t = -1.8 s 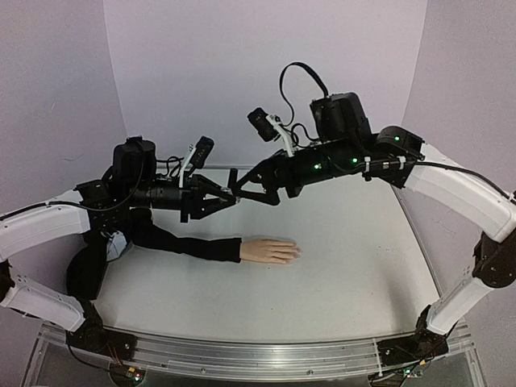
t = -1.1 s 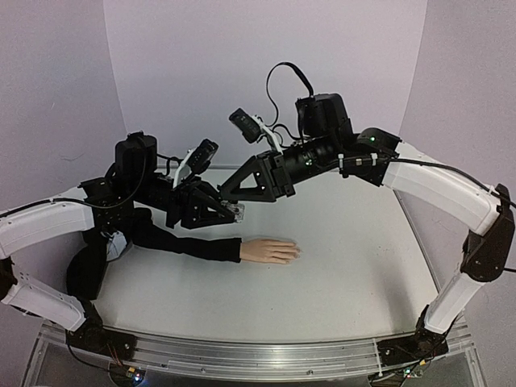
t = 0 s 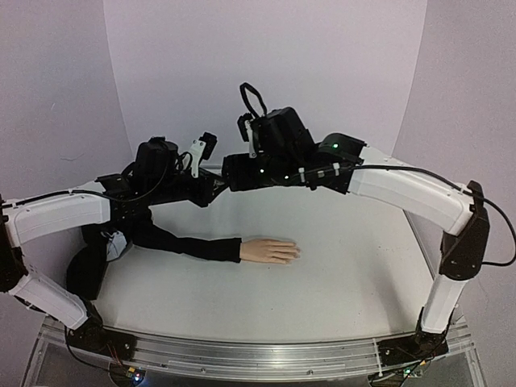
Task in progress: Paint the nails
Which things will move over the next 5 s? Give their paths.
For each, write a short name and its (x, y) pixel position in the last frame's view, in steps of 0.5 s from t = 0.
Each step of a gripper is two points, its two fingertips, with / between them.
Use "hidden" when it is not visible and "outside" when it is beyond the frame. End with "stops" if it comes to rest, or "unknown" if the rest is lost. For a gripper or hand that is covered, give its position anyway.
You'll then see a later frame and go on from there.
clear nail polish bottle with black cap: (225, 175) (232, 201) (232, 207) (228, 193) (226, 188) (233, 209) (236, 199) (238, 183) (230, 199) (235, 204) (237, 193)
left gripper: (228, 185)/(224, 178) (234, 214)/(231, 206) (234, 220)/(231, 212) (231, 204)/(227, 198) (230, 199)/(226, 193) (236, 223)/(232, 215) (239, 210)/(236, 204) (243, 195)/(239, 189) (234, 211)/(230, 205) (238, 218)/(234, 210) (242, 206)/(239, 200)
right gripper: (223, 171)/(227, 165) (230, 190)/(231, 183) (229, 194)/(228, 188) (225, 185)/(227, 179) (224, 182)/(227, 176) (229, 196)/(228, 189) (231, 187)/(231, 180) (234, 174)/(237, 169) (226, 187)/(227, 180) (227, 193)/(227, 184) (229, 184)/(228, 178)

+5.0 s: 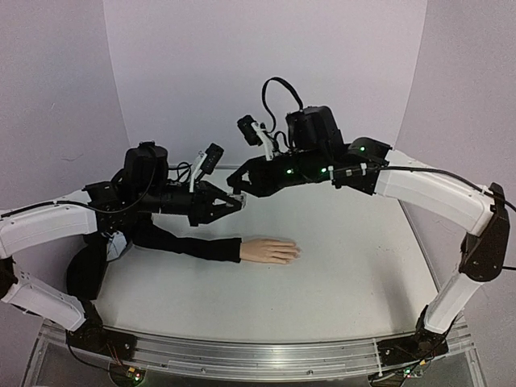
clear nail polish bottle with black cap: (237, 193) (238, 203) (237, 211) (237, 213) (236, 215) (254, 223) (273, 229) hidden hidden hidden (333, 251)
left gripper: (242, 206)/(239, 200) (241, 215)/(238, 208) (240, 223)/(237, 215) (239, 225)/(237, 218) (238, 227)/(236, 220) (237, 224)/(231, 210) (223, 206)/(206, 190) (198, 184)/(169, 178) (186, 179)/(156, 176) (168, 171)/(141, 171) (129, 152)/(116, 155)
right gripper: (229, 184)/(228, 178) (232, 183)/(231, 178) (231, 194)/(229, 189) (231, 202)/(228, 196) (232, 206)/(230, 200) (251, 213)/(250, 207) (292, 229)/(293, 224) (329, 244)/(334, 241) (331, 246)/(336, 243) (342, 237)/(347, 230) (388, 204)/(391, 186)

